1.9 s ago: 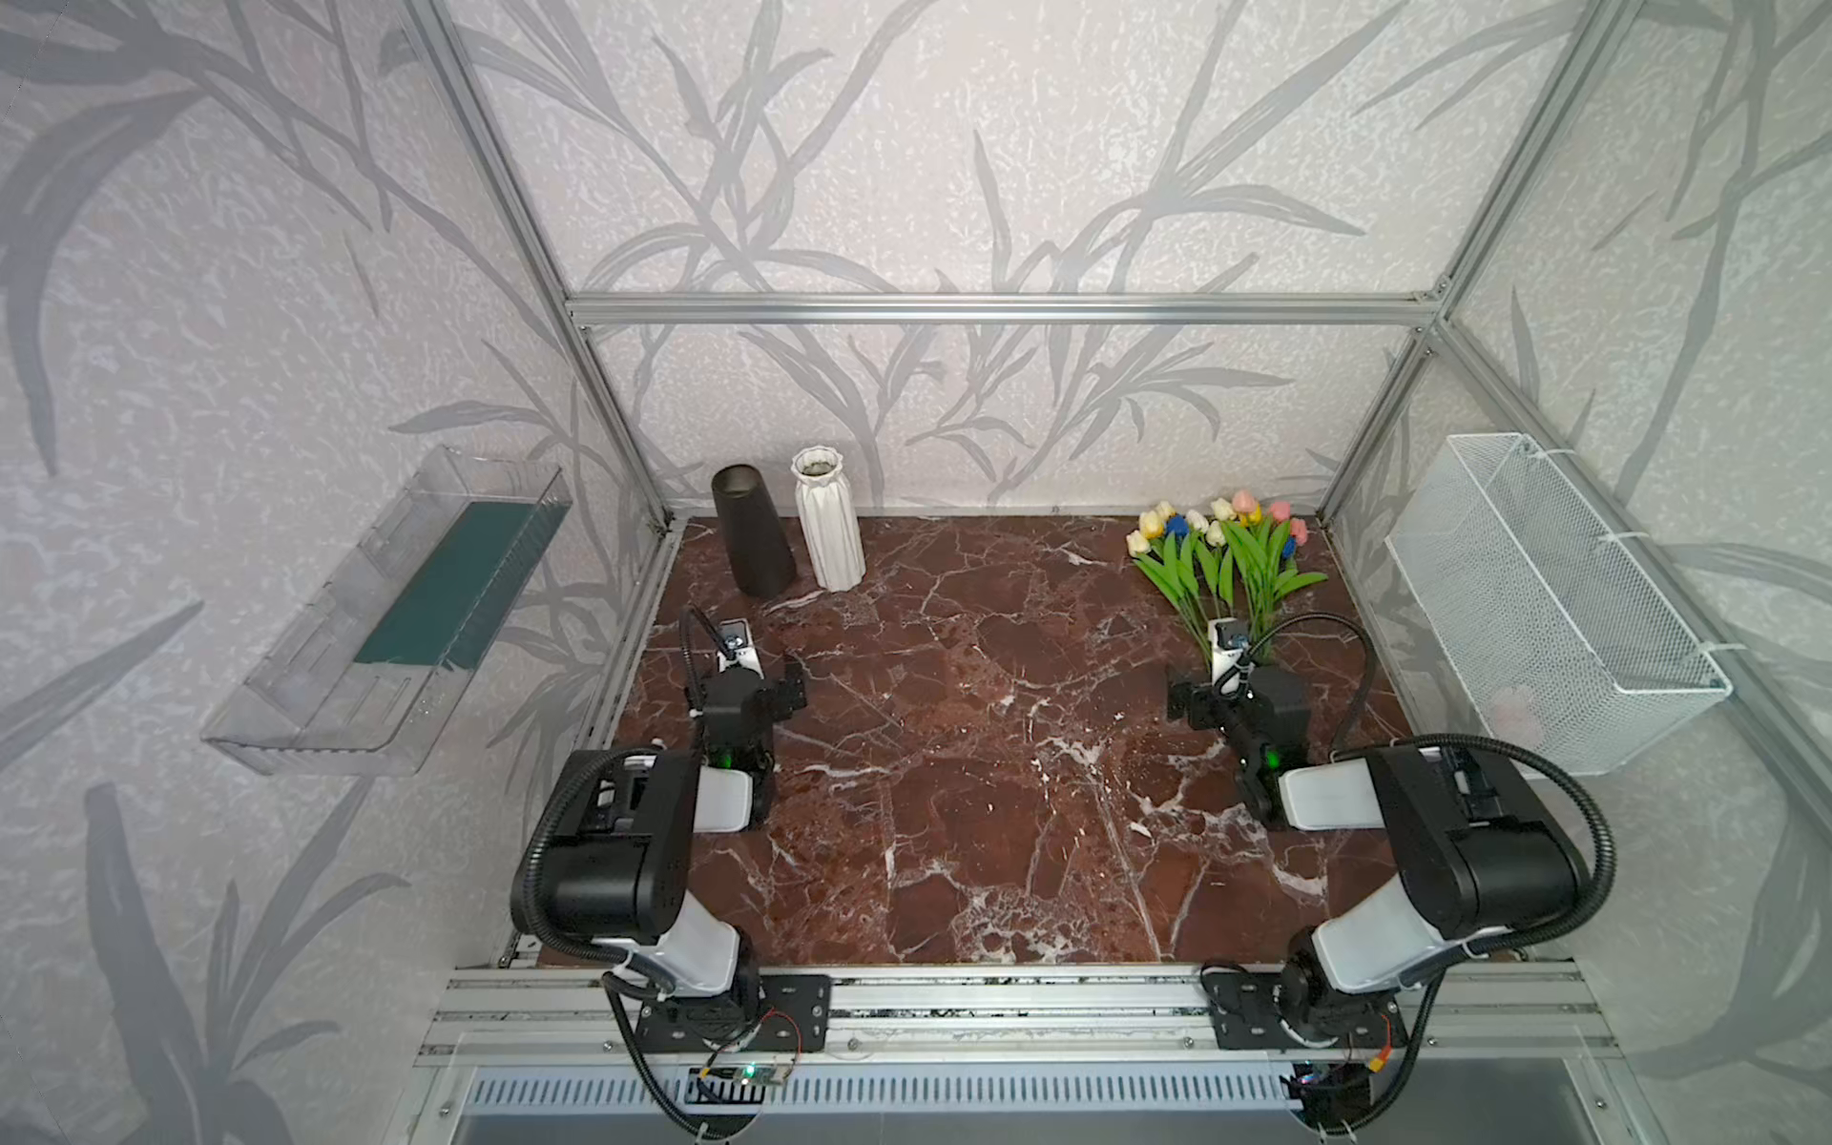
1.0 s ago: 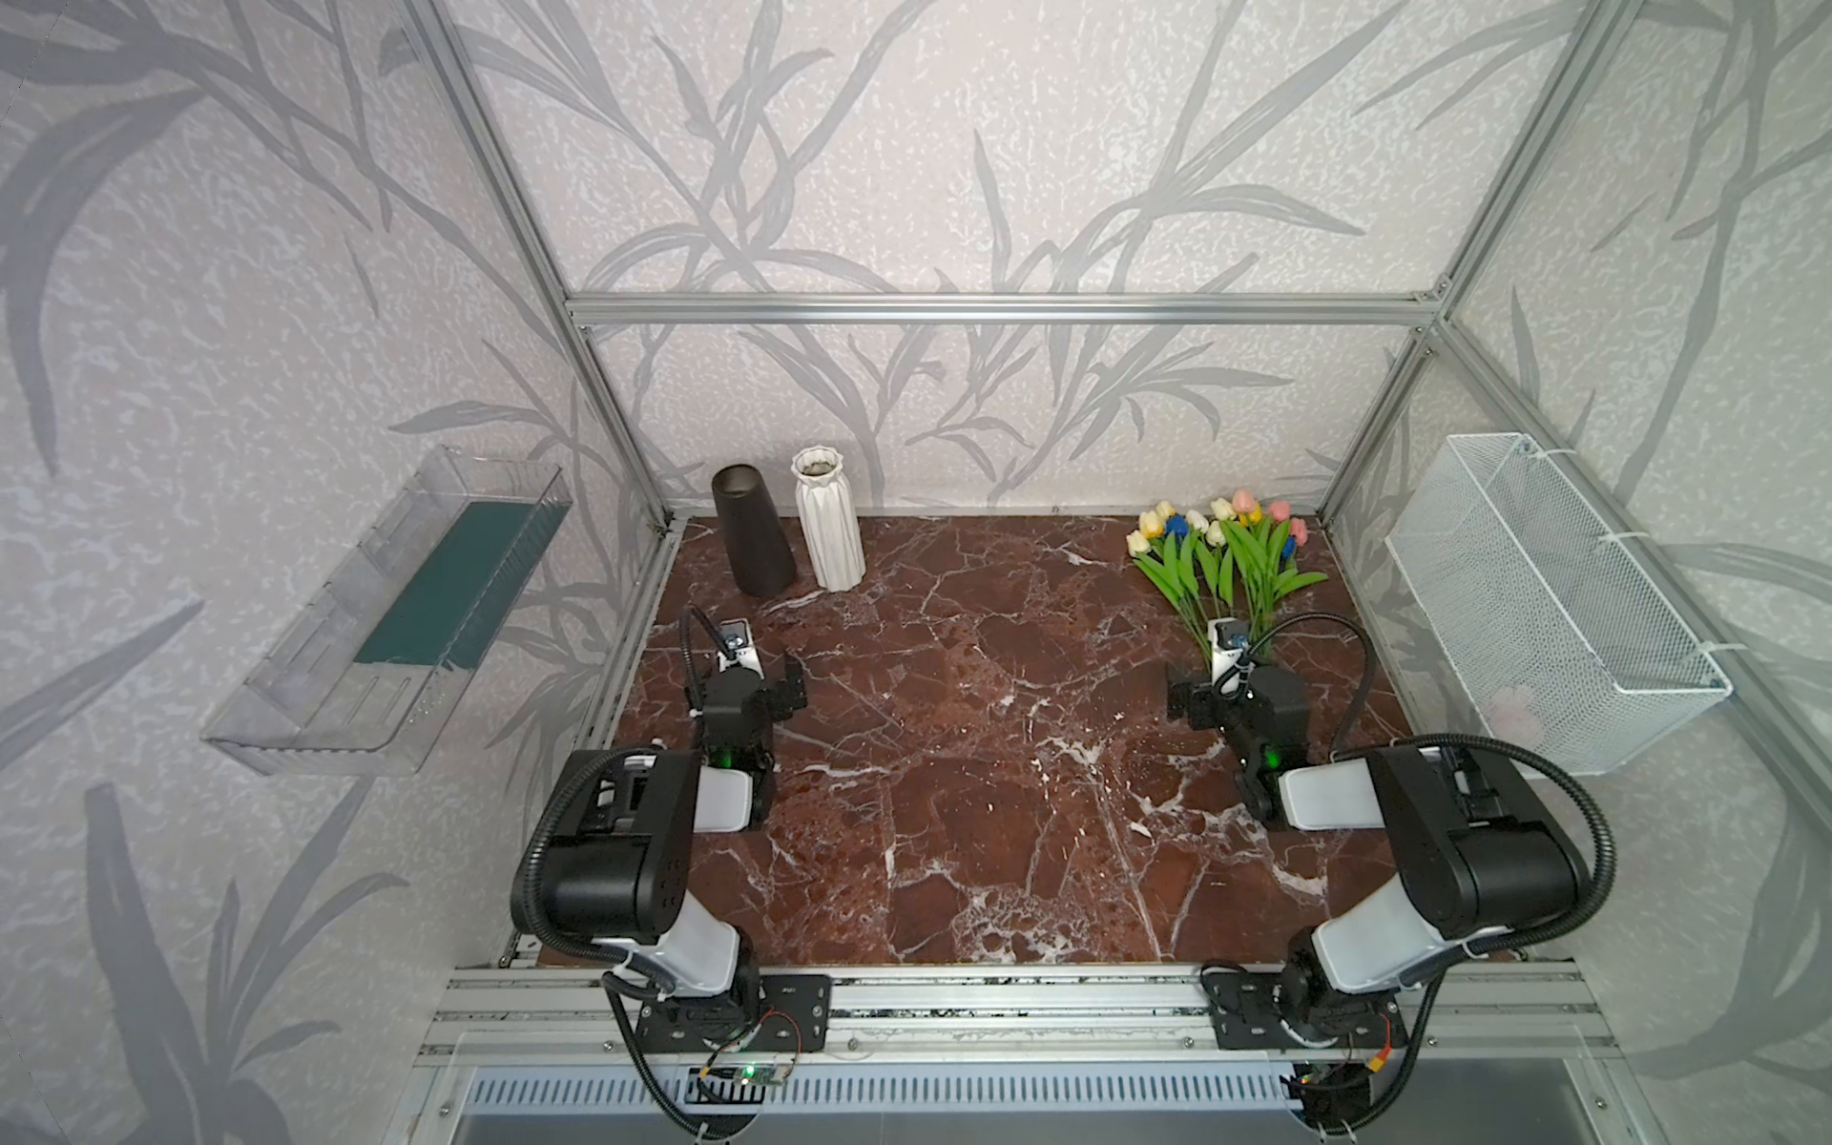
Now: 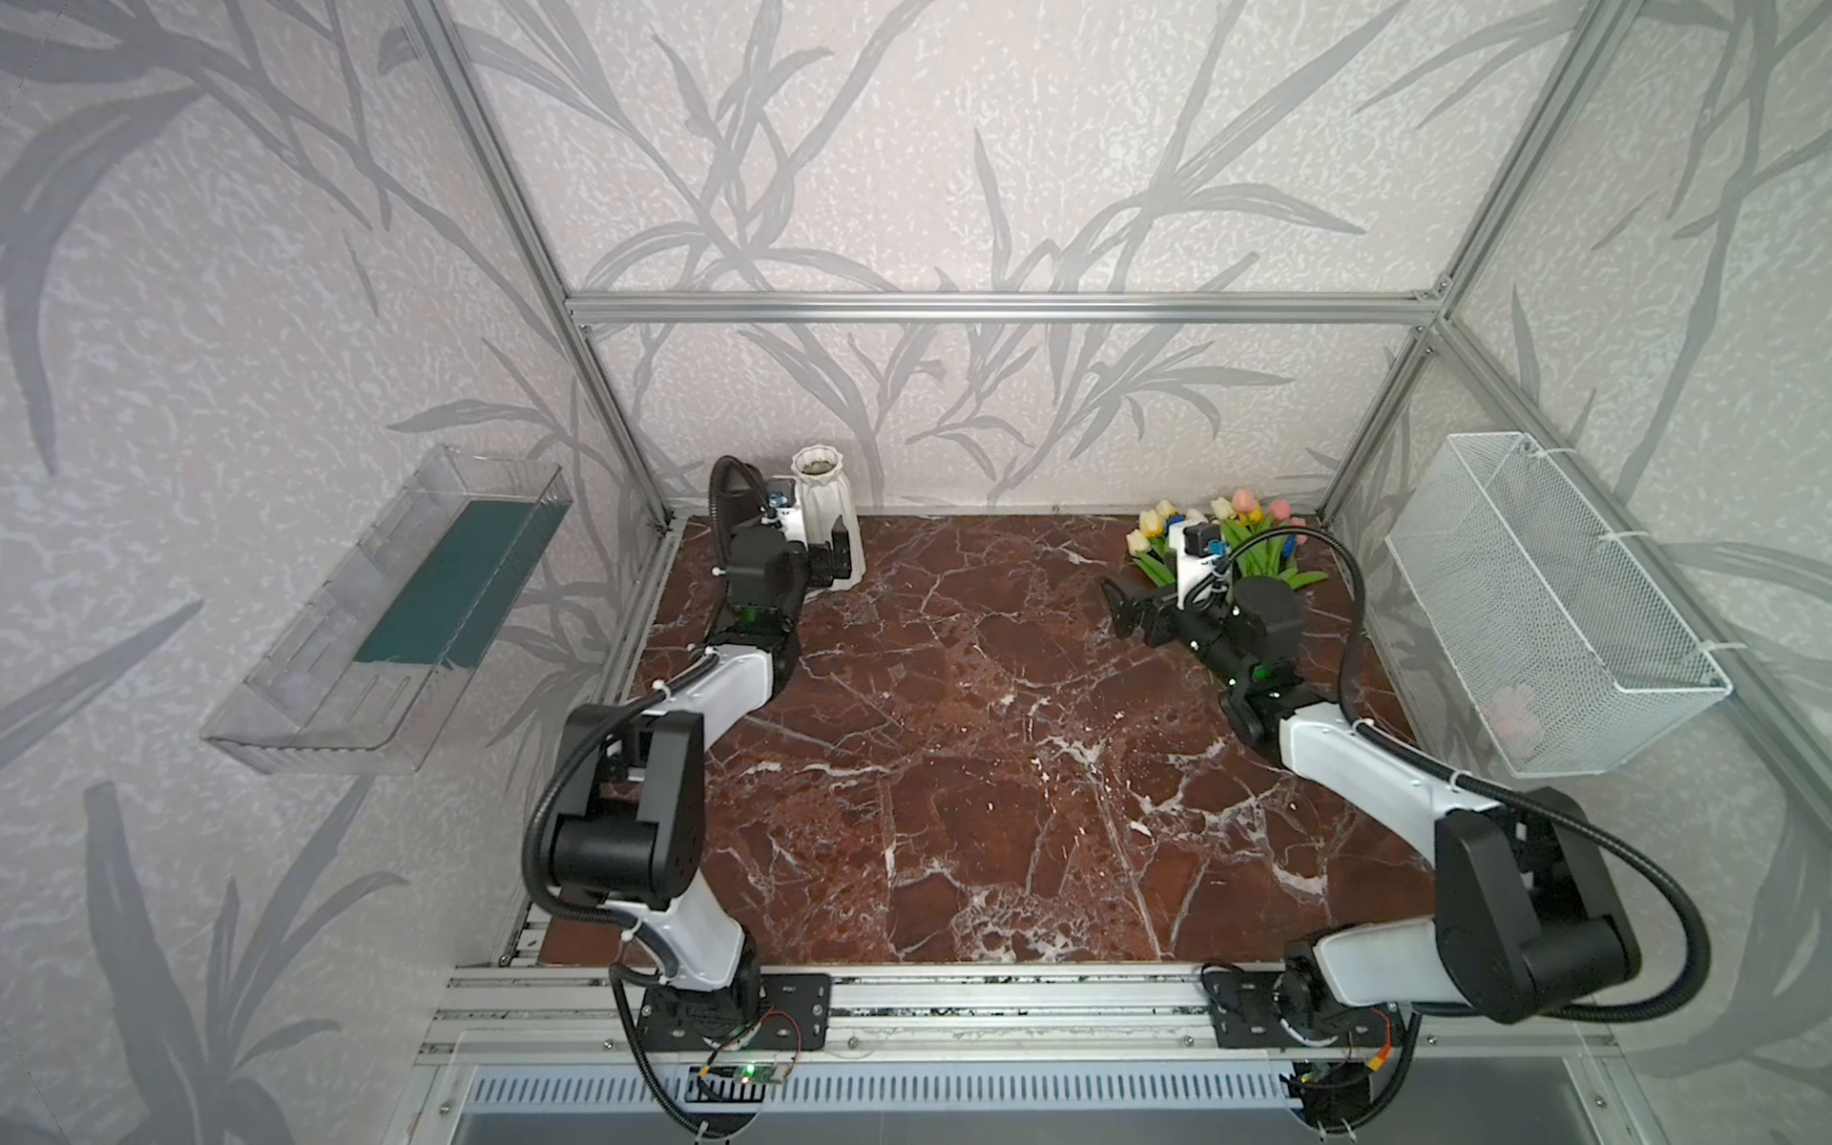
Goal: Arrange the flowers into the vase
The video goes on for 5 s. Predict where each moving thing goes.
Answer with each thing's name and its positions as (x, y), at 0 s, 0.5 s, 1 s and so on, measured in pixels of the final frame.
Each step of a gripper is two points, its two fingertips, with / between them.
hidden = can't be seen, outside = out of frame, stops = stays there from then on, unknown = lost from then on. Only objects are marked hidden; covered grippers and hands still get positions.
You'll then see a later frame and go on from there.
white ribbed vase: (827, 518) (828, 518) (833, 521) (839, 525) (918, 568) (1003, 615) stops
robot's left gripper: (770, 516)/(841, 520) (790, 480)/(857, 487) (798, 470)/(856, 477) (804, 470)/(854, 478) (890, 512)/(938, 531) (994, 557)/(1037, 590) (981, 555)/(1038, 599) (971, 526)/(1033, 582) (919, 641)/(979, 690) (924, 659)/(982, 706) (922, 658)/(980, 705)
robot's right gripper: (1102, 579)/(1162, 559) (1082, 607)/(1133, 582) (1085, 611)/(1136, 580) (1100, 614)/(1153, 581) (1121, 600)/(1180, 579) (1143, 592)/(1204, 582) (1145, 590)/(1205, 578) (1152, 576)/(1213, 565) (1170, 573)/(1183, 573) (1172, 613)/(1187, 612) (1175, 626)/(1180, 626)

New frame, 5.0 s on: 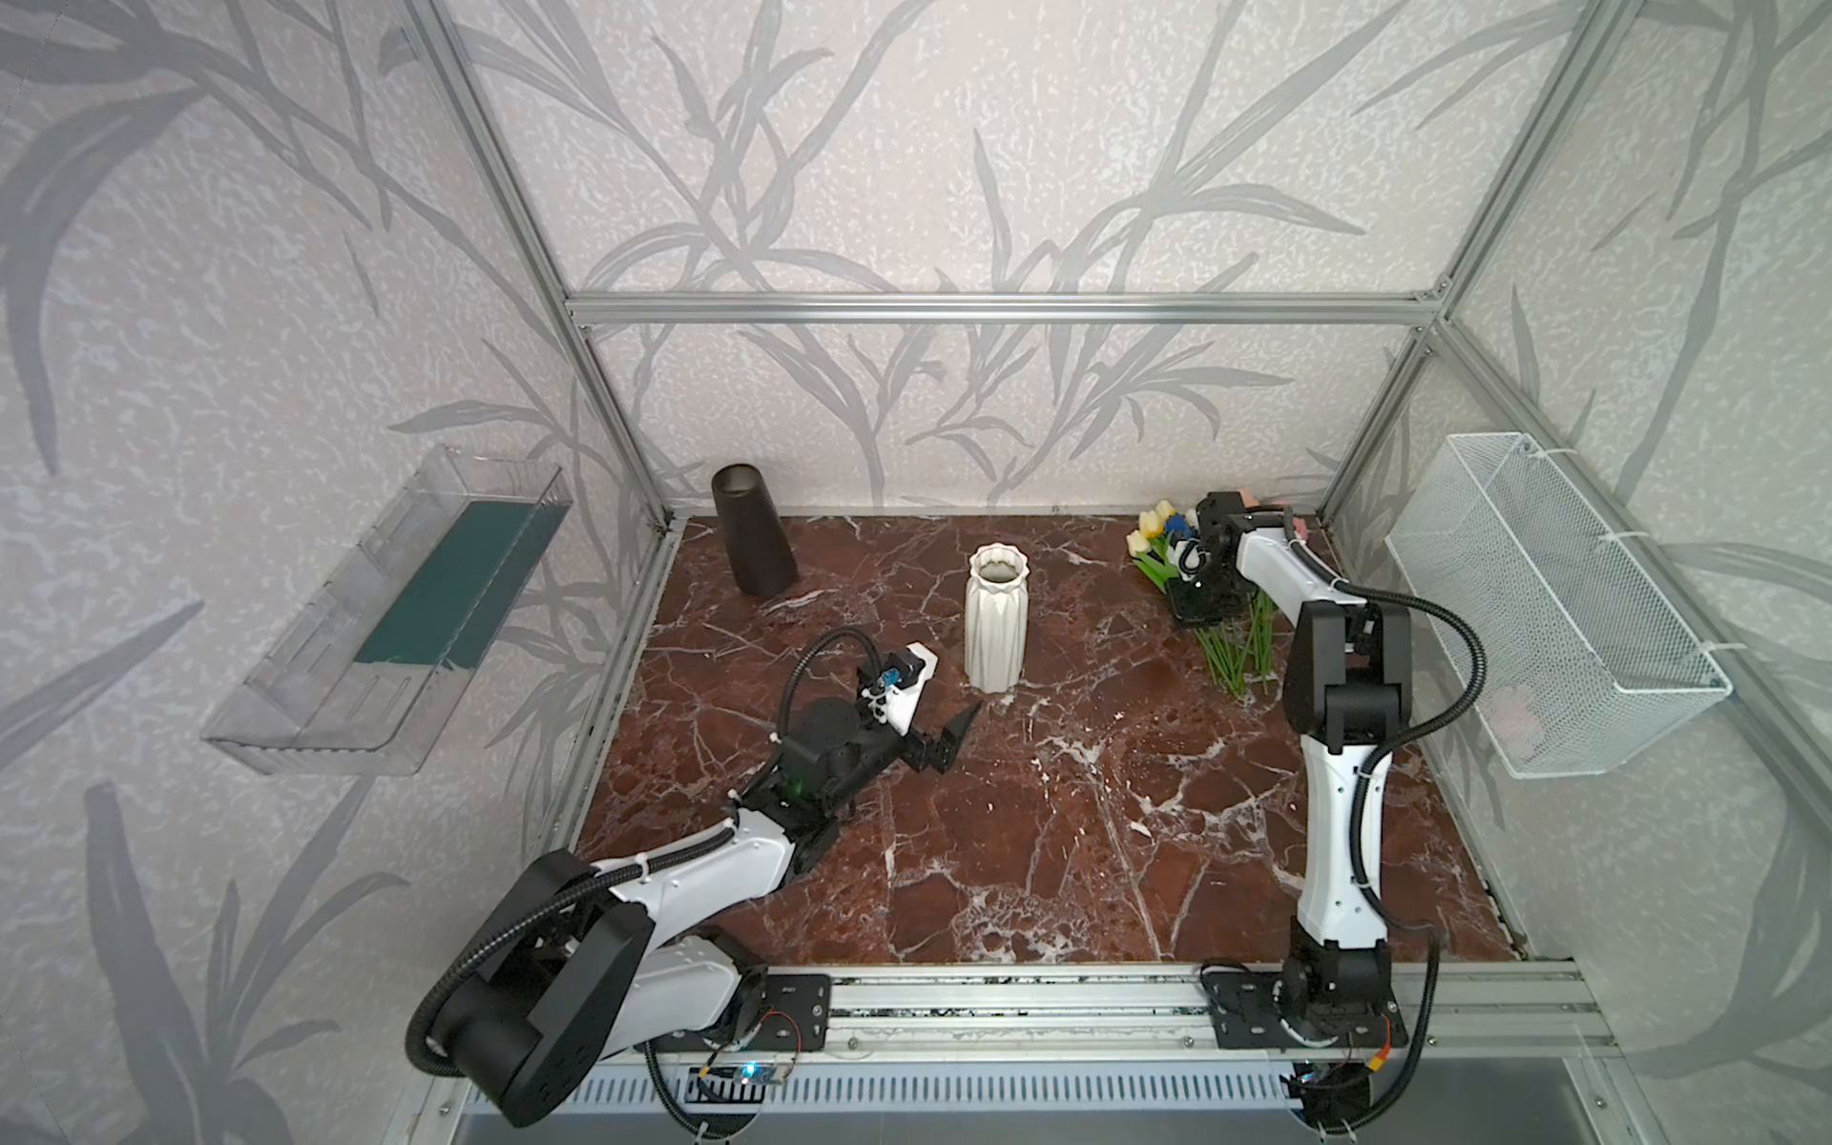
pale yellow tulip: (1182, 584) (1182, 584) (1182, 585) (1184, 579) (1175, 548) (1112, 449) (1045, 404) (1006, 449) (992, 513) (993, 541) (993, 541)
robot's left gripper: (921, 659)/(979, 706) (919, 659)/(977, 705) (916, 662)/(975, 709) (915, 660)/(975, 706) (908, 650)/(970, 695) (890, 632)/(958, 673) (889, 632)/(958, 673) (887, 636)/(955, 676) (889, 640)/(956, 680) (889, 640)/(956, 680) (906, 639)/(969, 687)
robot's right gripper: (1173, 626)/(1178, 626) (1179, 602)/(1196, 601) (1175, 606)/(1184, 606) (1178, 606)/(1182, 606) (1186, 576)/(1189, 576) (1111, 479)/(1113, 478) (1019, 435)/(1021, 433) (996, 487)/(998, 485) (983, 552)/(993, 541) (993, 571)/(1012, 548) (1117, 508)/(1145, 498)

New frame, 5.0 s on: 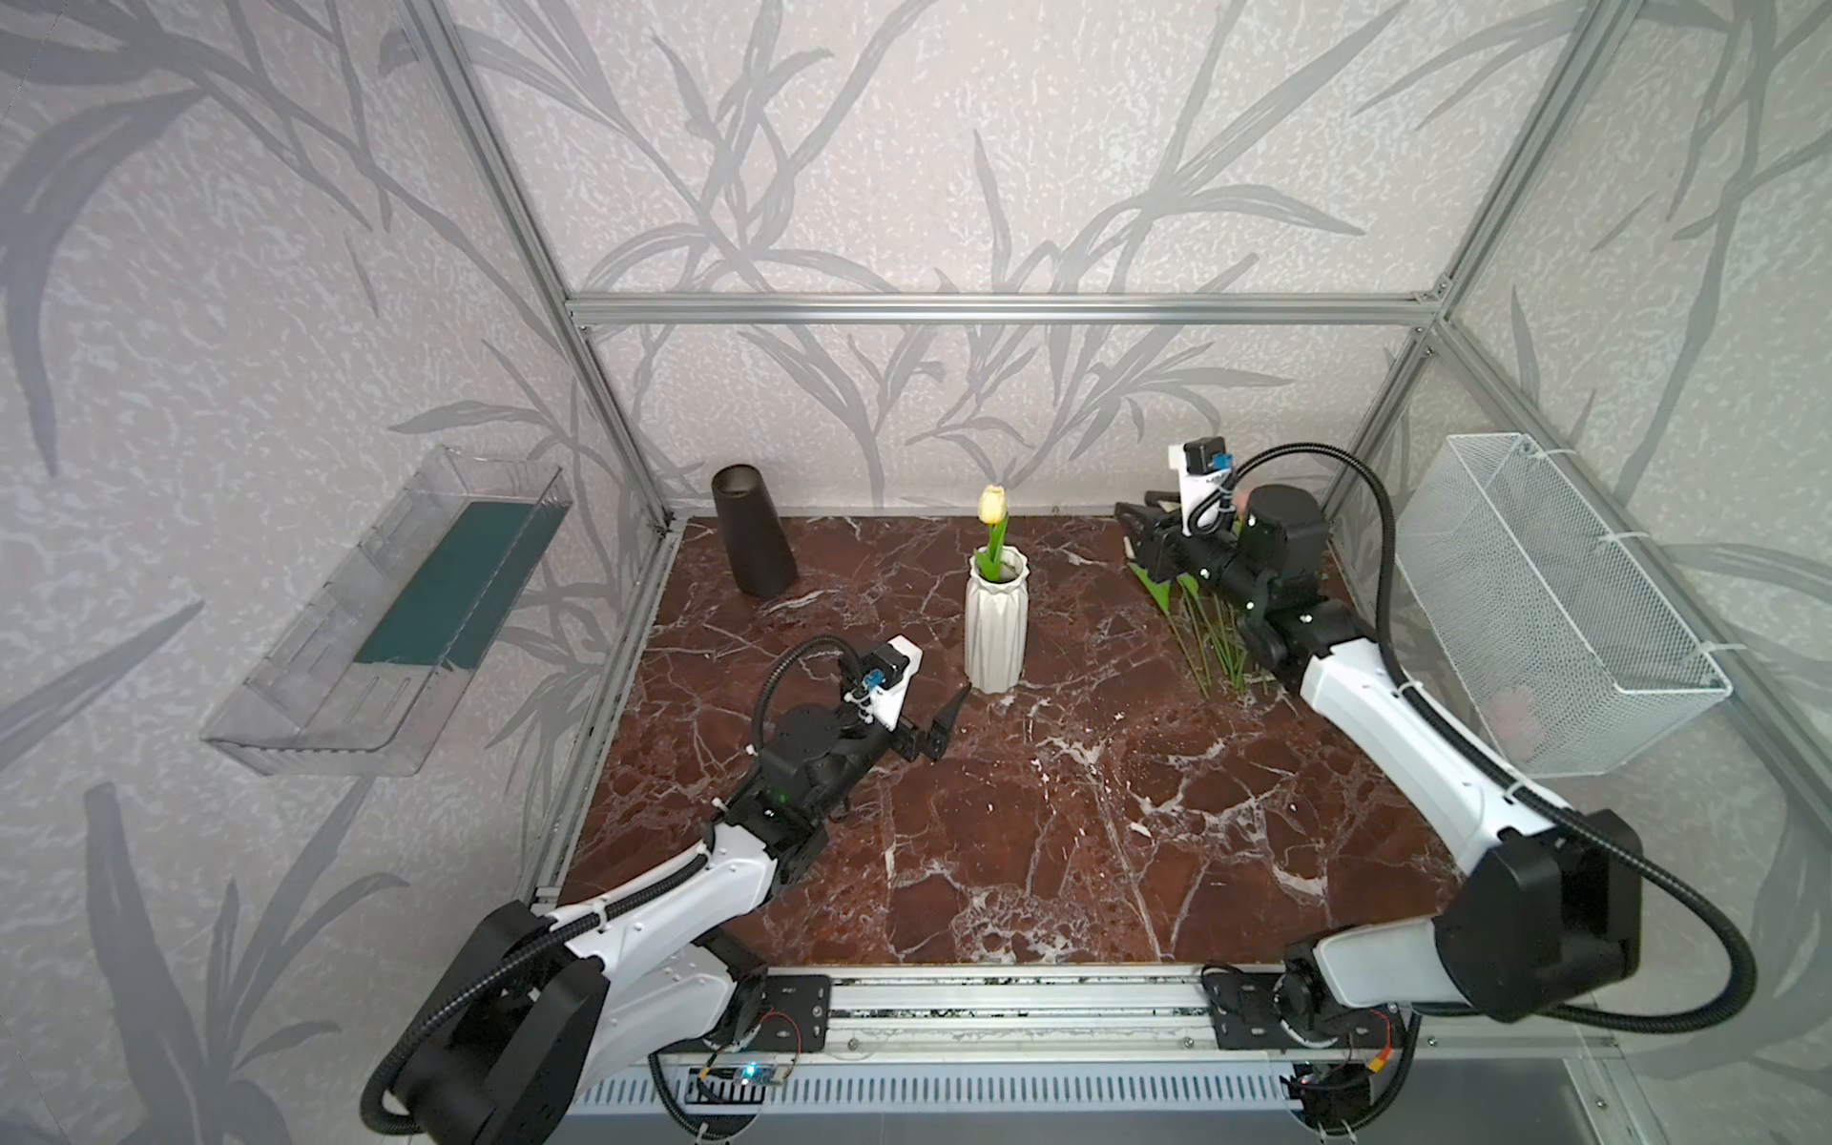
cream tulip: (1162, 598) (1162, 598) (1162, 598) (1147, 602) (1125, 590) (1145, 472) (1096, 418) (1048, 449) (1014, 496) (990, 575) (990, 575)
robot's right gripper: (1117, 508)/(1145, 498) (1172, 615)/(1190, 615) (1159, 612)/(1179, 611) (1162, 619)/(1166, 619) (1125, 609)/(1126, 609) (1127, 507)/(1128, 507) (1069, 459)/(1069, 458) (1031, 489)/(1032, 487) (1002, 520)/(1003, 518) (1009, 535)/(1021, 522) (1041, 528)/(1063, 509)

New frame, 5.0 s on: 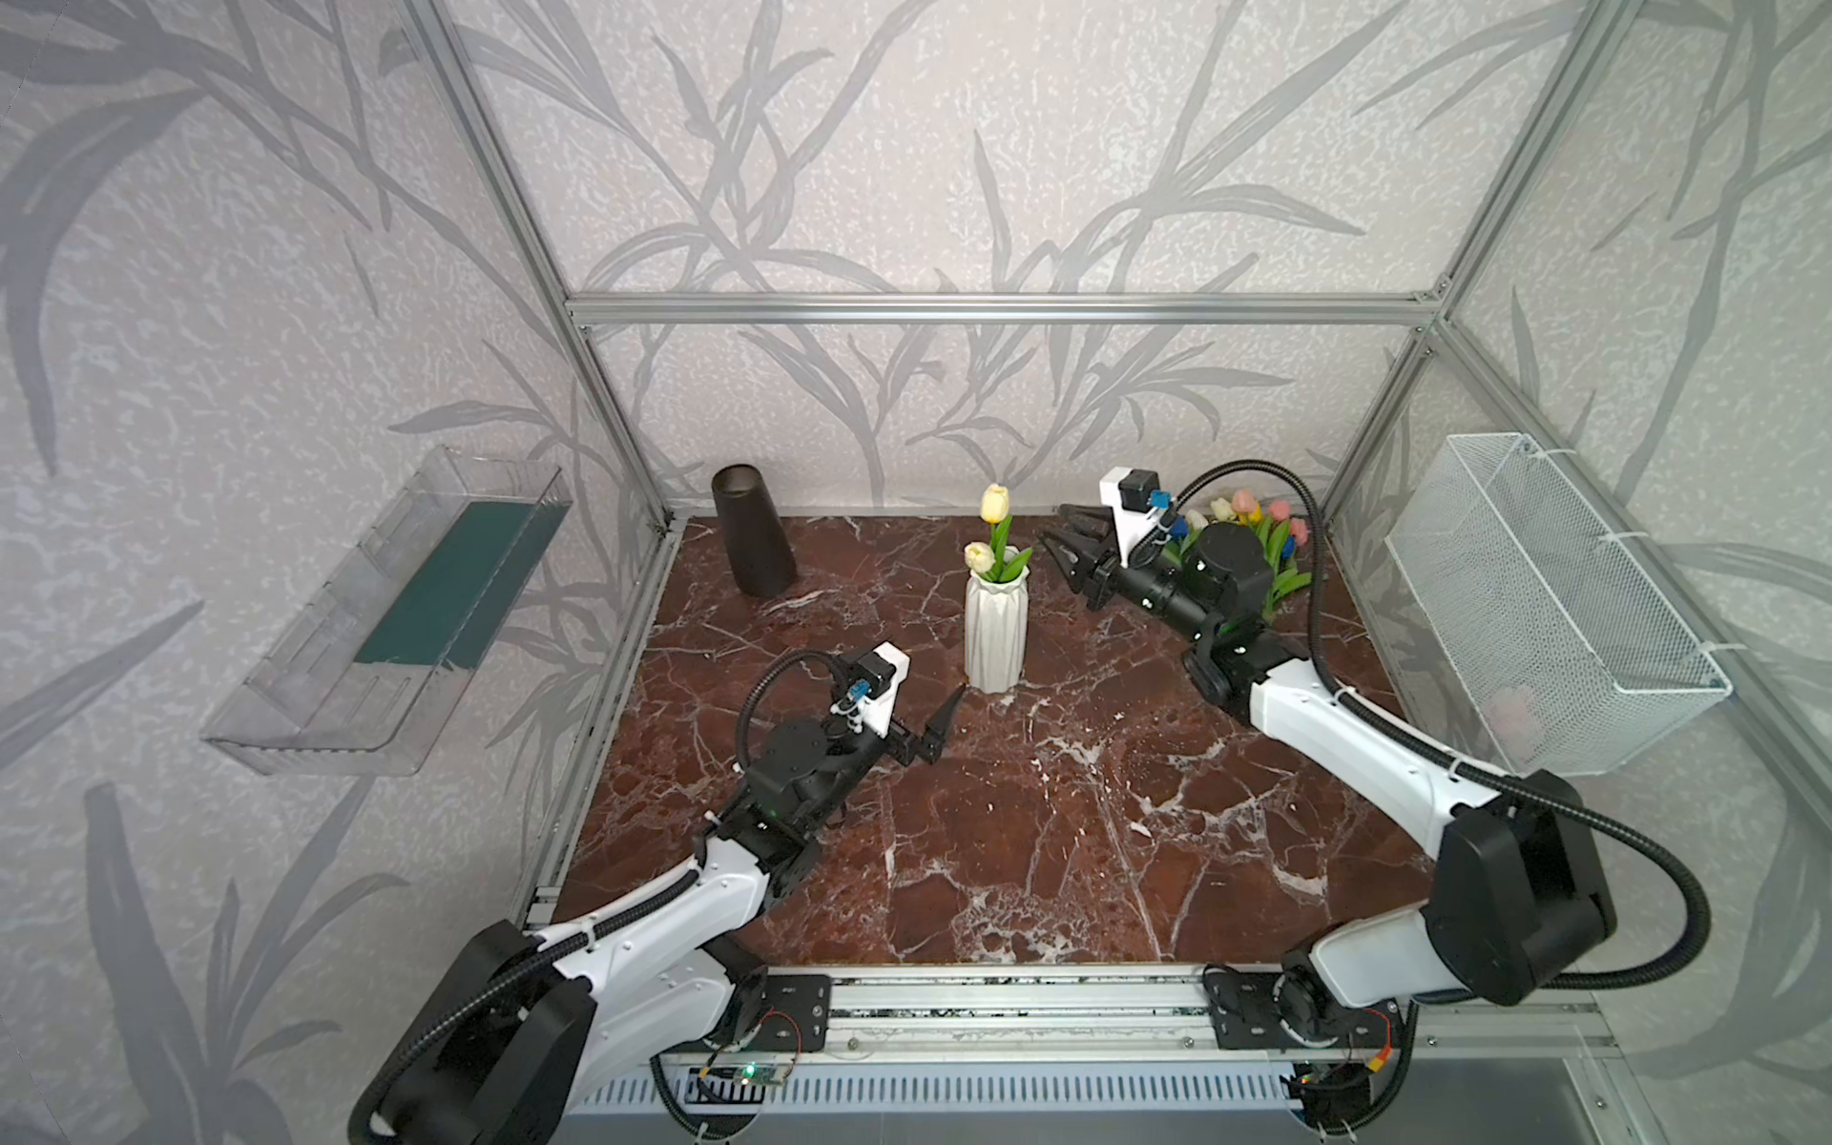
bluish-white tulip: (1185, 581) (1185, 581) (1185, 581) (1185, 581) (1183, 586) (1178, 575) (1168, 593) (1162, 607) (1162, 607) (1148, 609) (1121, 589)
blue tulip: (1199, 590) (1199, 590) (1199, 590) (1199, 590) (1202, 592) (1207, 574) (1198, 601) (1191, 621) (1191, 621) (1179, 625) (1170, 627)
robot's left gripper: (897, 639)/(963, 686) (961, 660)/(1010, 727) (987, 683)/(1030, 747) (992, 675)/(1036, 737) (990, 668)/(1036, 730) (989, 656)/(1036, 719) (977, 661)/(1026, 723) (972, 657)/(1023, 719) stops
robot's right gripper: (1041, 528)/(1063, 509) (1178, 544)/(1205, 545) (1190, 595)/(1208, 594) (1194, 612)/(1206, 612) (1194, 611)/(1197, 611) (1205, 593)/(1207, 593) (1199, 600)/(1203, 600) (1186, 615)/(1198, 615) (1153, 632)/(1172, 631) (1156, 630)/(1159, 630) (1117, 625)/(1119, 625)

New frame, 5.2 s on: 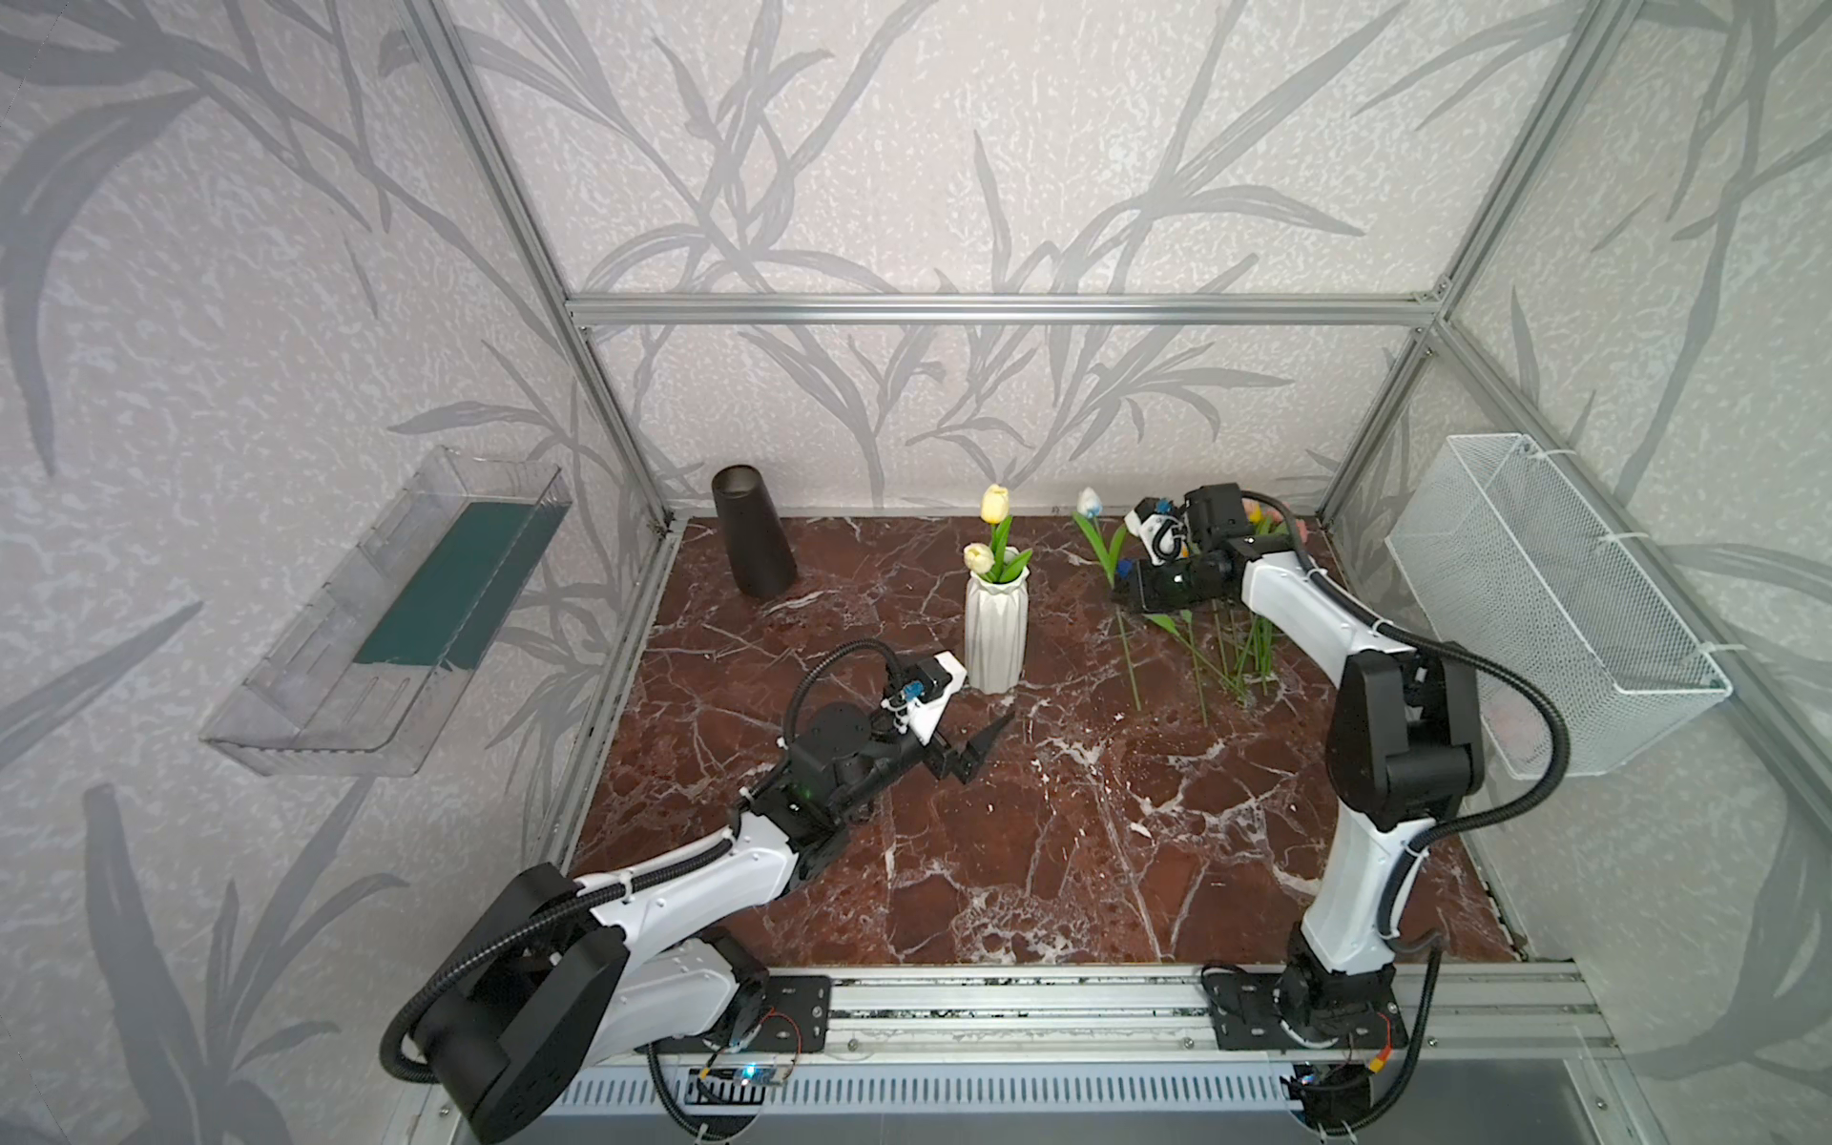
bluish-white tulip: (1108, 575) (1111, 488) (1060, 433) (1048, 428) (1032, 440) (1015, 484) (1011, 538) (1013, 558) stops
robot's right gripper: (1113, 596)/(1114, 596) (1111, 510)/(1112, 509) (1044, 478)/(1045, 476) (1035, 462)/(1036, 460) (1025, 478)/(1026, 477) (1013, 513)/(1014, 512) (1006, 547)/(1024, 527) (1031, 559)/(1060, 528) (1127, 536)/(1149, 530) (1167, 645)/(1185, 639) (1169, 645)/(1187, 639)

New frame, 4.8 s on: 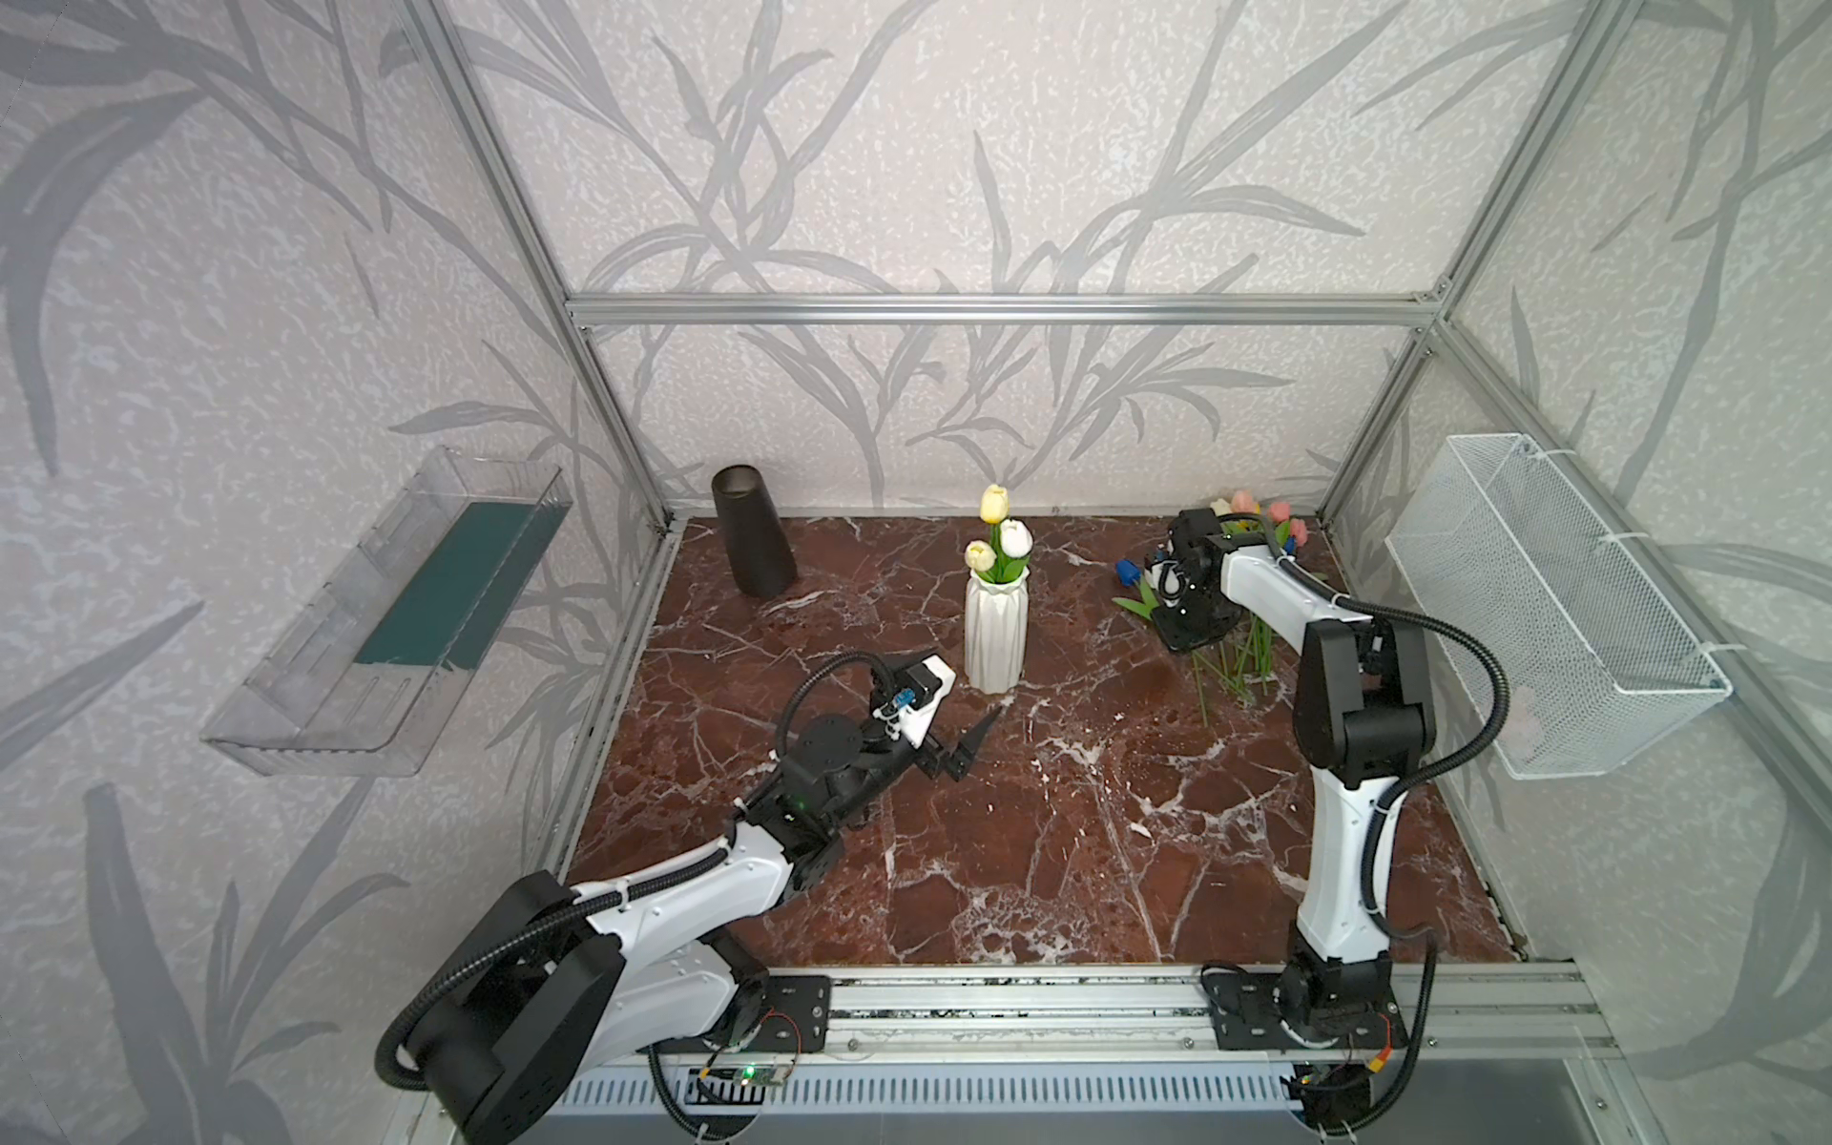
blue tulip: (1168, 627) (1164, 618) (1160, 609) (1152, 548) (1110, 486) (1064, 465) (1038, 474) (1012, 503) (991, 546) (988, 567) (988, 567)
robot's left gripper: (940, 652)/(999, 709) (941, 654)/(999, 711) (939, 652)/(998, 709) (915, 633)/(983, 682) (909, 624)/(979, 666) (892, 624)/(966, 665) (893, 631)/(965, 672) (894, 633)/(966, 674) (894, 635)/(966, 676) (895, 635)/(967, 677) (957, 661)/(1010, 723)
robot's right gripper: (1170, 649)/(1188, 643) (1171, 647)/(1181, 644) (1167, 643)/(1169, 643) (1154, 573)/(1156, 572) (1085, 537)/(1086, 535) (1037, 498)/(1038, 496) (1021, 514)/(1022, 512) (995, 547)/(996, 545) (991, 581)/(1007, 557) (1039, 561)/(1060, 535) (1183, 579)/(1208, 580)

